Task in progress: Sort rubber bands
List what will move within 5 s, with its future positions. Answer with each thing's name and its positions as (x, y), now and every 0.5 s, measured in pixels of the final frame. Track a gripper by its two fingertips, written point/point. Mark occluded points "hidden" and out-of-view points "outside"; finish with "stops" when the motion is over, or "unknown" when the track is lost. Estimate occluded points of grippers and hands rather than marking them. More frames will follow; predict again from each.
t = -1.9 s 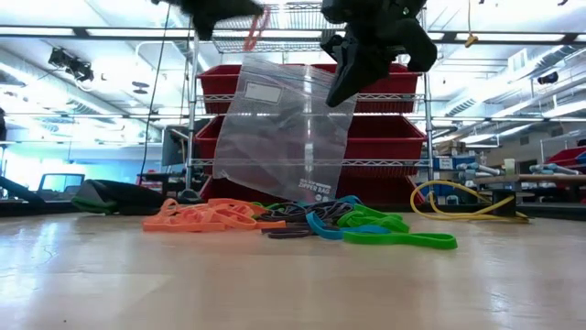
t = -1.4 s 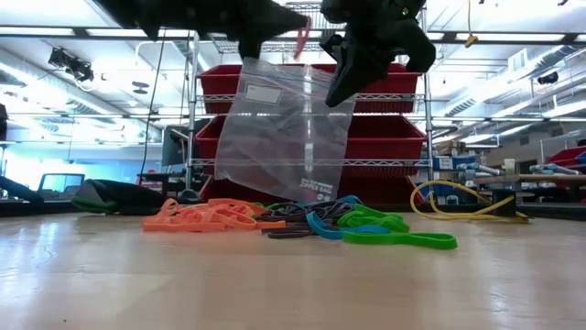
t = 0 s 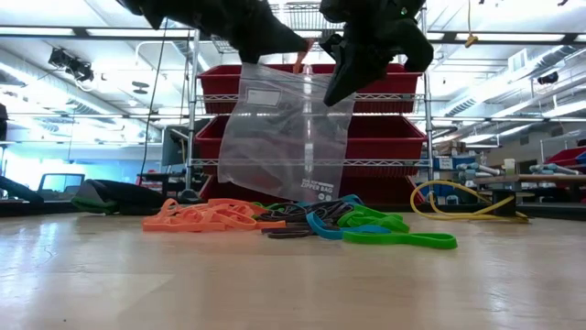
clear zipper bag: (287, 134) (287, 135) (285, 133) (287, 135) (301, 142) (294, 139) (291, 138) (286, 136) (277, 131) stops
orange rubber band: (301, 57) (297, 71) (299, 64) (289, 77) (286, 98) (303, 176) (307, 194) (301, 192) (286, 186) stops
orange rubber band: (197, 208) (197, 208) (197, 208) (197, 208) (197, 208) (197, 208) (197, 208) (197, 208) (197, 208) (198, 204) (218, 120)
robot's left gripper: (307, 45)/(307, 45) (295, 72)/(295, 72) (303, 56)/(303, 56) (294, 63)/(294, 63) (283, 83)/(282, 81) (265, 72)/(263, 67) (193, 114)/(189, 109) (178, 197)/(180, 196) (193, 221)/(196, 220) (205, 209)/(205, 209) (223, 123)/(223, 123)

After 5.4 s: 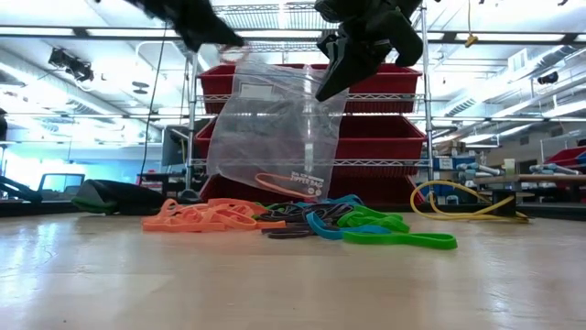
orange rubber band: (233, 53) (277, 51) (289, 46) (289, 43) (289, 38) (295, 60) (296, 54) (296, 58) (294, 67) (289, 135) (285, 162)
robot's left gripper: (244, 43)/(244, 43) (287, 33)/(287, 33) (301, 22)/(301, 22) (299, 18)/(299, 18) (300, 8)/(300, 8) (300, 37)/(300, 37) (302, 38)/(302, 38) (304, 33)/(304, 33) (299, 42)/(299, 42) (290, 58)/(290, 58) (262, 41)/(263, 37)

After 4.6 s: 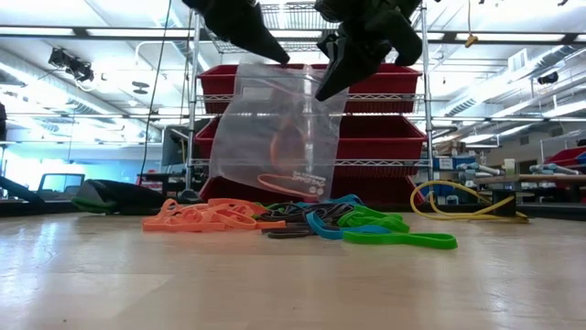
orange rubber band: (288, 151) (285, 165) (284, 165) (283, 166) (282, 167) (282, 167) (279, 166) (277, 168) (275, 168) stops
orange rubber band: (165, 211) (165, 211) (165, 211) (163, 209) (180, 163) (229, 53) (270, 42) (289, 50) (295, 60) (291, 89) (287, 118)
robot's left gripper: (288, 60)/(288, 60) (251, 27)/(252, 20) (201, 146)/(196, 139) (161, 218)/(155, 220) (174, 198)/(174, 198) (230, 50)/(230, 50) (271, 29)/(271, 29) (285, 40)/(285, 40) (282, 63)/(283, 64) (275, 66)/(275, 68) (280, 57)/(280, 59)

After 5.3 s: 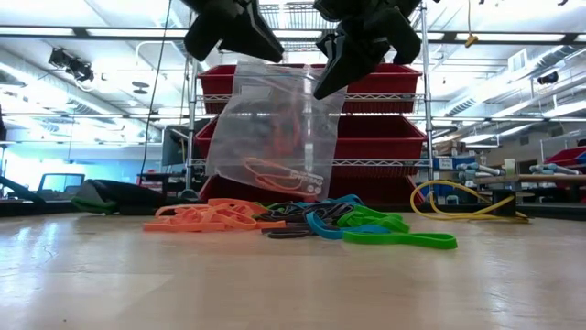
clear zipper bag: (277, 130) (285, 136) (300, 130) (308, 125) (312, 123) (316, 128) (313, 127) (306, 123) (311, 125) stops
orange rubber band: (285, 185) (292, 189) (304, 182) (309, 176) (312, 173) (316, 180) (312, 178) (302, 173) (310, 174) (317, 176) (314, 178)
orange rubber band: (274, 172) (279, 182) (290, 174) (301, 168) (308, 167) (312, 174) (308, 173) (299, 167) (307, 169) (313, 172) (311, 173)
orange rubber band: (285, 136) (291, 166) (297, 161) (302, 156) (305, 155) (309, 163) (305, 163) (297, 157) (304, 159) (309, 162) (307, 163)
orange rubber band: (218, 204) (218, 204) (218, 204) (218, 204) (219, 202) (225, 185) (256, 88) (298, 50) (308, 66) (309, 94) (311, 127)
robot's left gripper: (283, 52)/(281, 59) (244, 23)/(244, 27) (204, 121)/(198, 117) (191, 202)/(191, 199) (206, 217)/(206, 216) (226, 182)/(226, 182) (249, 77)/(249, 77) (292, 29)/(292, 28) (298, 67)/(298, 67) (292, 61)/(294, 60) (237, 57)/(238, 52)
robot's right gripper: (316, 97)/(316, 97) (320, 102)/(320, 102) (343, 103)/(343, 103) (353, 85)/(353, 85) (352, 86)/(352, 86) (356, 94)/(356, 94) (352, 92)/(352, 92) (346, 88)/(346, 88) (345, 87)/(345, 87) (345, 88)/(345, 88) (349, 92)/(349, 92)

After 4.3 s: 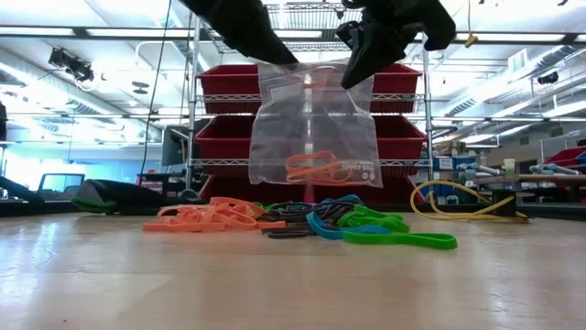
clear zipper bag: (315, 126) (314, 126) (312, 126) (310, 125) (307, 123) stops
orange rubber band: (318, 176) (315, 177) (313, 179) (310, 177) (306, 175) (305, 175) (305, 174) stops
orange rubber band: (314, 171) (312, 173) (309, 174) (306, 173) (303, 170) (302, 169) (301, 168) stops
orange rubber band: (310, 161) (308, 163) (305, 164) (303, 162) (299, 159) (298, 158) stops
orange rubber band: (309, 81) (310, 114) (312, 147) (311, 153) (311, 152) (313, 153) stops
orange rubber band: (185, 211) (185, 211) (185, 211) (185, 212) (187, 208) (193, 203) (196, 210) (198, 214) (198, 214) (194, 214) (212, 152)
robot's left gripper: (297, 66)/(297, 65) (263, 45)/(266, 42) (212, 128)/(208, 124) (196, 197)/(190, 201) (191, 213)/(191, 213) (214, 170)/(214, 170) (216, 109)/(216, 109) (197, 171)/(194, 174) (184, 209)/(181, 208) (185, 229)/(184, 231) (199, 168)/(199, 168)

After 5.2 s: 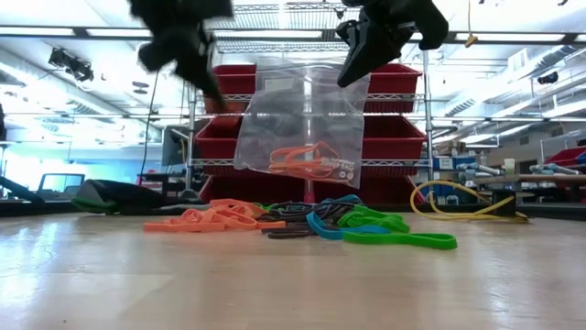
orange rubber band: (225, 111) (254, 90) (282, 70) (301, 53) (307, 45) (313, 43) (313, 44) (309, 47) (305, 54) (316, 119) (322, 135)
robot's left gripper: (223, 102)/(223, 102) (277, 12)/(277, 12) (302, 46)/(302, 46) (311, 47)/(311, 47) (308, 40)/(308, 40) (314, 21)/(314, 21) (310, 33)/(310, 33) (309, 30)/(309, 30) (301, 39)/(301, 39) (295, 41)/(297, 47) (238, 56)/(238, 60)

